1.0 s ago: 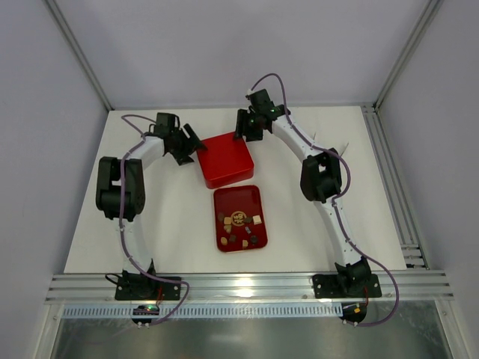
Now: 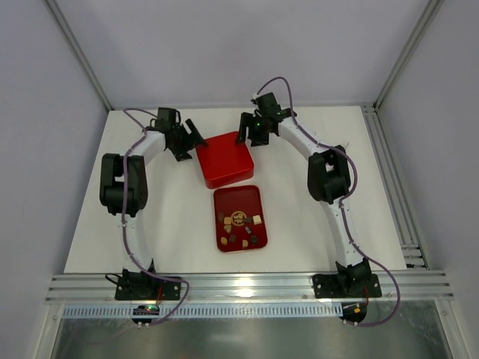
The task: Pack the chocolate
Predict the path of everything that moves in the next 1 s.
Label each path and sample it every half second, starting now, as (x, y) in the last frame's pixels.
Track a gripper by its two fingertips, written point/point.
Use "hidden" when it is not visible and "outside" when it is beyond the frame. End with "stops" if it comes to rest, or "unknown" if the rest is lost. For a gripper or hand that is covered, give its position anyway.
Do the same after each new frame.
robot's left gripper: (192, 156)/(207, 144) (182, 143)/(199, 133) (176, 157)/(196, 149)
robot's right gripper: (236, 142)/(250, 144) (250, 125)/(267, 129) (269, 146)/(287, 149)

